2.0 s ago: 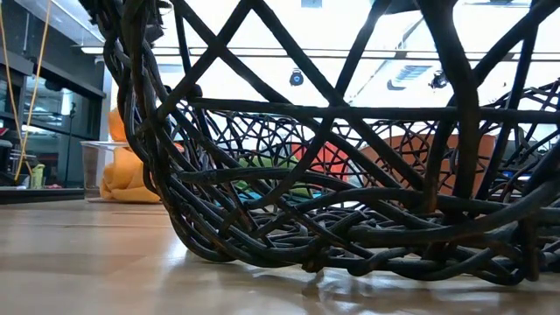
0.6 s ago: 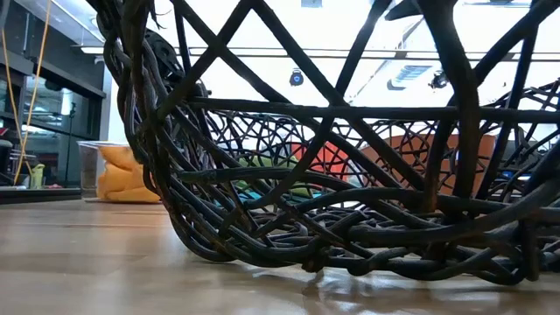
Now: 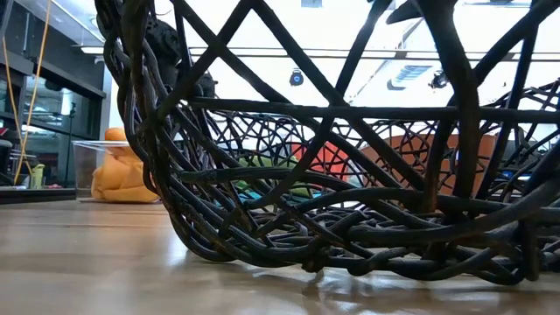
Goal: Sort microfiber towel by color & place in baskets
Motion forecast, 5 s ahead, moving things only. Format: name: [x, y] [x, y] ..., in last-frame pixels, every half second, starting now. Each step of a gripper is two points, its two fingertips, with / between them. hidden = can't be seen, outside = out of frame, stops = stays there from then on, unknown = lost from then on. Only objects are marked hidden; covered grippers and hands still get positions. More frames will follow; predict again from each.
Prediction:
green towel: [271, 174] [271, 174] [271, 174] [271, 174] [271, 174] [271, 174] [271, 175] [271, 176] [269, 142] [330, 99] [404, 116]
left gripper: [152, 151]/[163, 151] [161, 133]/[179, 133] [164, 103]/[188, 104] outside outside outside outside outside outside outside outside
right gripper: [378, 0]/[385, 22] [378, 0]/[385, 22] [372, 2]/[386, 24] [345, 9]/[361, 35] [309, 37]/[325, 65] [281, 96]/[303, 118] [270, 145]/[294, 157] [277, 169]/[288, 172] [280, 104]/[288, 106] [347, 63]/[354, 65] [414, 86]/[420, 88]

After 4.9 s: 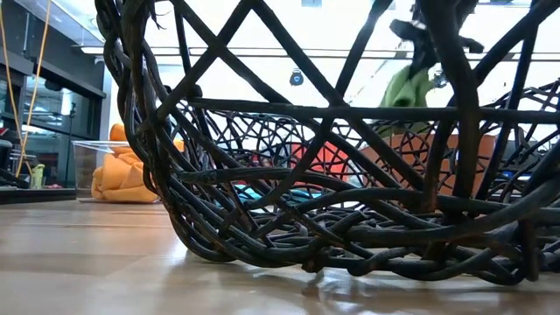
green towel: [403, 108] [411, 144] [420, 155] hidden hidden hidden hidden hidden hidden hidden hidden
right gripper: [410, 75]/[417, 77] [427, 131]/[434, 132] [429, 121]/[442, 123] [410, 96]/[423, 100] [409, 70]/[423, 83] outside outside outside outside outside outside

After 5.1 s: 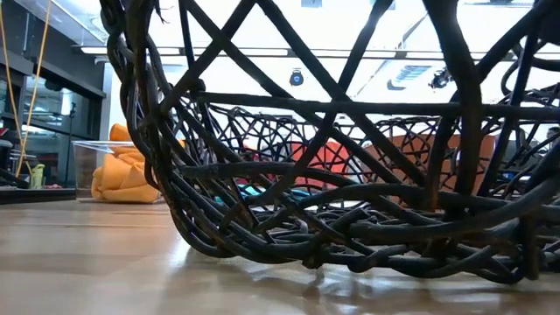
green towel: hidden hidden hidden hidden [477, 70] [409, 54] hidden hidden hidden hidden hidden
teal towel: hidden hidden hidden hidden [496, 167] [468, 190] stops
right gripper: outside outside outside outside outside outside outside outside [406, 100]/[428, 108] [403, 17]/[428, 41] [430, 22]/[455, 42]

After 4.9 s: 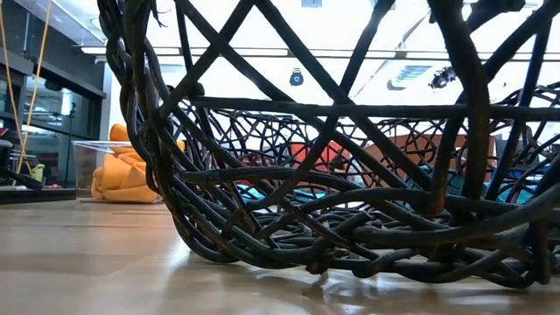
green towel: hidden hidden [107, 101] [288, 53] [395, 50] [380, 94] [407, 101] [419, 110] [415, 121] [411, 132] [409, 136]
left gripper: outside outside outside outside outside [386, 24]/[383, 28] [410, 40]/[408, 44] [418, 50]/[415, 56] [407, 54]/[401, 64] [397, 57]/[388, 72] [347, 59]/[339, 72]
right gripper: [430, 22]/[455, 42] [433, 19]/[457, 42] [433, 18]/[457, 40] [429, 26]/[455, 40] outside outside outside [418, 10]/[446, 22] [420, 21]/[450, 31] [423, 33]/[454, 41] [433, 63]/[467, 67]

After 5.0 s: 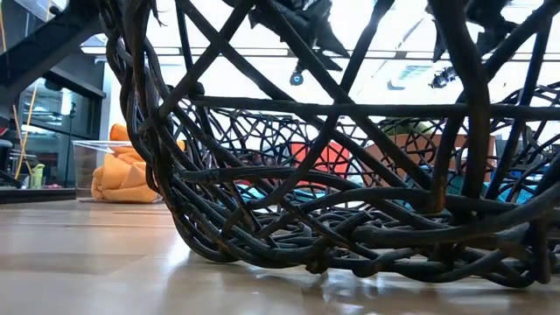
teal towel: [270, 193] [270, 193] [270, 193] [270, 193] [270, 193] [270, 193] [271, 168] [282, 50] [374, 2] hidden hidden
left gripper: [349, 56]/[342, 70] [314, 99]/[299, 104] [250, 151]/[235, 152] [269, 177]/[247, 177] [266, 186]/[254, 186] [263, 186]/[256, 186] [263, 137]/[256, 137] outside outside outside outside
right gripper: [434, 61]/[468, 65] [426, 86]/[458, 94] [402, 60]/[423, 86] [387, 63]/[408, 90] [381, 31]/[390, 64] [406, 5]/[404, 33] [429, 0]/[424, 21] [431, 0]/[428, 34] [423, 3]/[428, 42] [422, 9]/[427, 46] [421, 15]/[425, 50]

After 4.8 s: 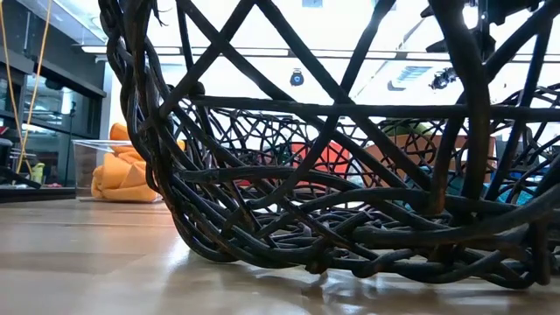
teal towel: hidden [437, 25] [398, 60] [359, 115] [394, 157] stops
right gripper: [421, 15]/[425, 50] outside outside [424, 0]/[429, 10] [424, 0]/[416, 25] [427, 0]/[405, 35] [425, 1]/[388, 35] [424, 2]/[382, 36] [424, 3]/[382, 39] [423, 5]/[384, 42] [423, 7]/[385, 45]

